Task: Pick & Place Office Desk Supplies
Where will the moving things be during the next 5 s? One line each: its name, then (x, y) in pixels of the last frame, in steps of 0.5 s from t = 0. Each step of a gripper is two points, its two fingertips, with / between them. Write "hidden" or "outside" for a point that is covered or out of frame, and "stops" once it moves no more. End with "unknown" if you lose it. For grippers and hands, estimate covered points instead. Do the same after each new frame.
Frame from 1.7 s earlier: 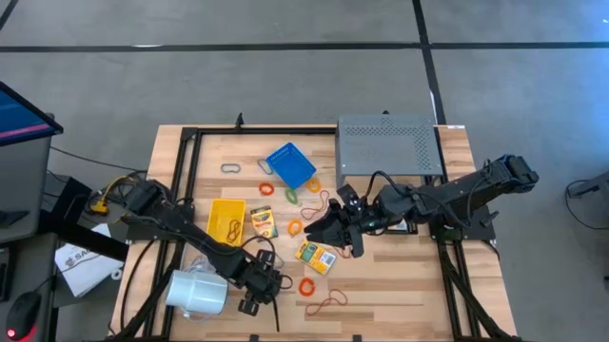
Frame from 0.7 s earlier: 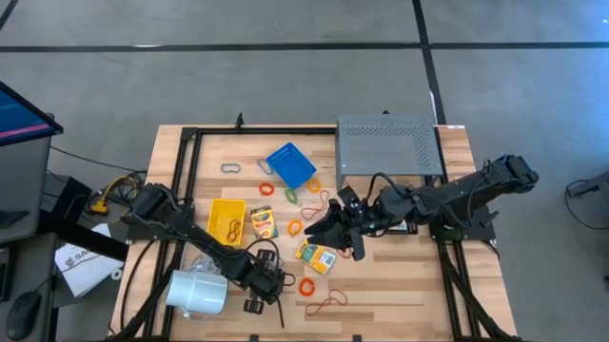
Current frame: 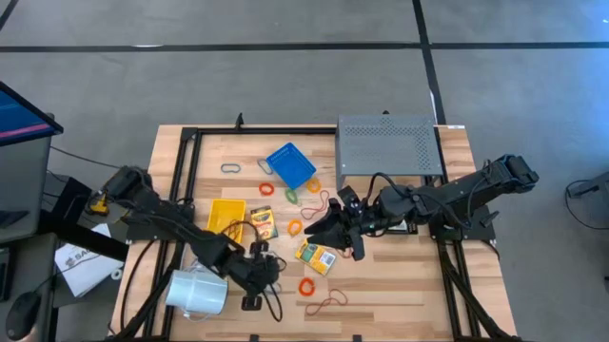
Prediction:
gray rubber band: (273, 287) hidden hidden hidden hidden hidden hidden (224, 226) hidden hidden hidden
robot's left gripper: (273, 282)/(273, 282) (251, 237)/(251, 237) (232, 219)/(232, 219) (226, 222)/(226, 222) (223, 220)/(223, 220) (223, 220)/(223, 220) (220, 221)/(225, 225) (248, 212)/(252, 217) (257, 216)/(256, 223) stops
robot's right gripper: (307, 240)/(304, 233) (307, 240)/(304, 233) (307, 240)/(304, 233) (307, 239)/(304, 231) (306, 238)/(304, 231) (306, 239)/(304, 231) (306, 239)/(304, 231) (306, 238)/(305, 229) (316, 236)/(316, 228) (322, 235)/(321, 227) (319, 240)/(318, 229)

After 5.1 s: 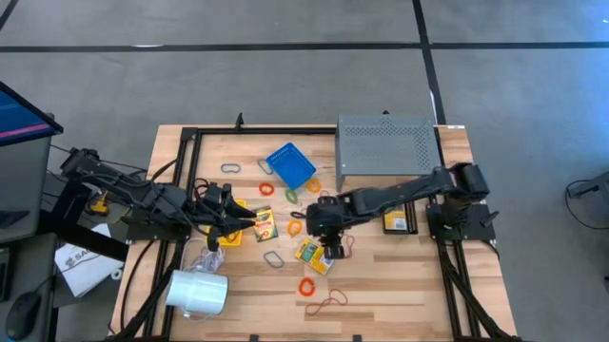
purple coil hair tie: hidden hidden hidden hidden hidden hidden (304, 223) (289, 221) (286, 222) stops
robot's left gripper: (257, 216)/(256, 222) (257, 216)/(256, 222) (257, 216)/(256, 223) (257, 216)/(256, 222) (257, 216)/(256, 223) (257, 216)/(256, 223) (261, 210)/(260, 218) (276, 209)/(276, 219) (283, 213)/(282, 228) (282, 220)/(281, 227) (281, 221)/(281, 222)
robot's right gripper: (319, 240)/(319, 229) (328, 231)/(327, 223) (328, 232)/(327, 221) (328, 234)/(327, 225) (329, 234)/(329, 230) (325, 231)/(325, 231) (304, 226)/(304, 226) (291, 228)/(291, 228) (286, 225)/(286, 225) stops

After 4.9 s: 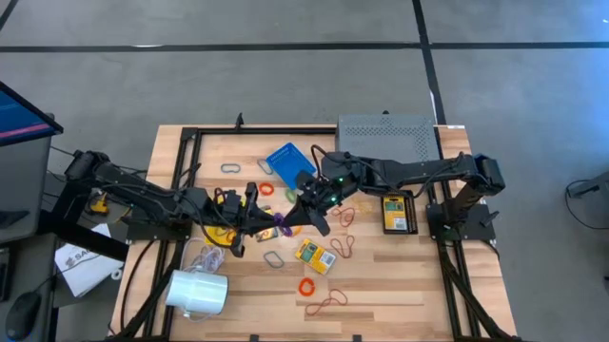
purple coil hair tie: (283, 224) (278, 221) (274, 219) (273, 211) (275, 209) (267, 201) (261, 196) hidden hidden hidden hidden
robot's left gripper: (281, 222)/(281, 222) (282, 214)/(282, 214) (271, 213)/(271, 214) (269, 214)/(269, 215) (271, 212)/(271, 212) (264, 203)/(264, 203) (256, 186)/(256, 186) (276, 172)/(276, 172) (290, 169)/(290, 169) (285, 174)/(285, 174) (291, 167)/(291, 167)
robot's right gripper: (282, 225)/(282, 224) (278, 222)/(277, 219) (279, 224)/(278, 220) (276, 211)/(274, 201) (275, 210)/(274, 201) (276, 206)/(275, 198) (278, 182)/(278, 175) (312, 183)/(312, 176) (350, 207)/(351, 200) (353, 215)/(355, 208) (354, 214)/(356, 206)

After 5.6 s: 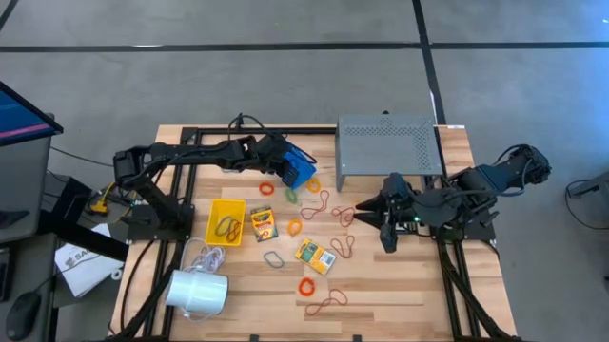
robot's left gripper: (290, 164)/(291, 165) (289, 164)/(294, 169) (260, 154)/(266, 158) (231, 162)/(239, 166) (230, 164)/(237, 168) (227, 169)/(233, 173) (230, 168)/(235, 173) (229, 170)/(234, 175) stops

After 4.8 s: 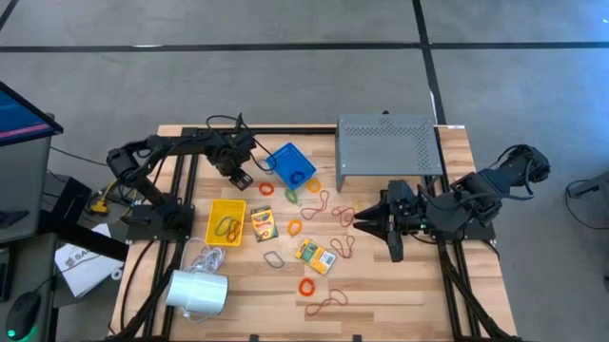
robot's left gripper: (232, 174)/(237, 179) (231, 174)/(237, 178) (231, 167)/(237, 171) (233, 168)/(240, 170) (233, 169)/(238, 171) (235, 180)/(240, 182) (244, 195)/(245, 201) (247, 179)/(249, 183) (249, 177)/(250, 180) stops
robot's right gripper: (353, 225)/(355, 217) (353, 225)/(355, 217) (354, 225)/(355, 218) (354, 228)/(354, 221) (356, 234)/(356, 226) (356, 234)/(356, 226) (354, 230)/(355, 222) (351, 222)/(352, 214) (352, 224)/(352, 216) (349, 224)/(350, 217) (340, 230)/(341, 222)

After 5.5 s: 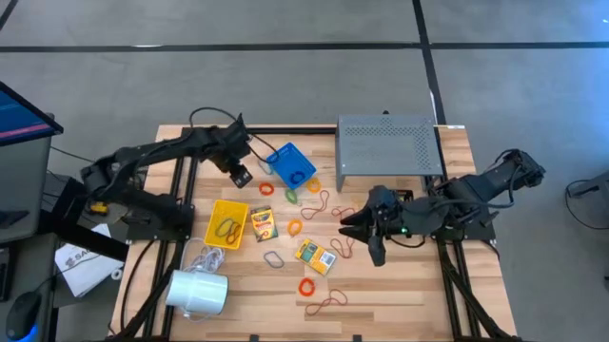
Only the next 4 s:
robot's left gripper: (239, 170)/(244, 176) (234, 167)/(240, 173) (234, 169)/(241, 173) (235, 168)/(242, 172) (235, 172)/(239, 174) (236, 175)/(236, 175) (236, 179)/(236, 179) (234, 175)/(234, 175) (228, 175)/(228, 175)
robot's right gripper: (339, 230)/(340, 222) (338, 230)/(339, 223) (337, 232)/(338, 225) (336, 234)/(337, 227) (339, 243)/(338, 235) stops

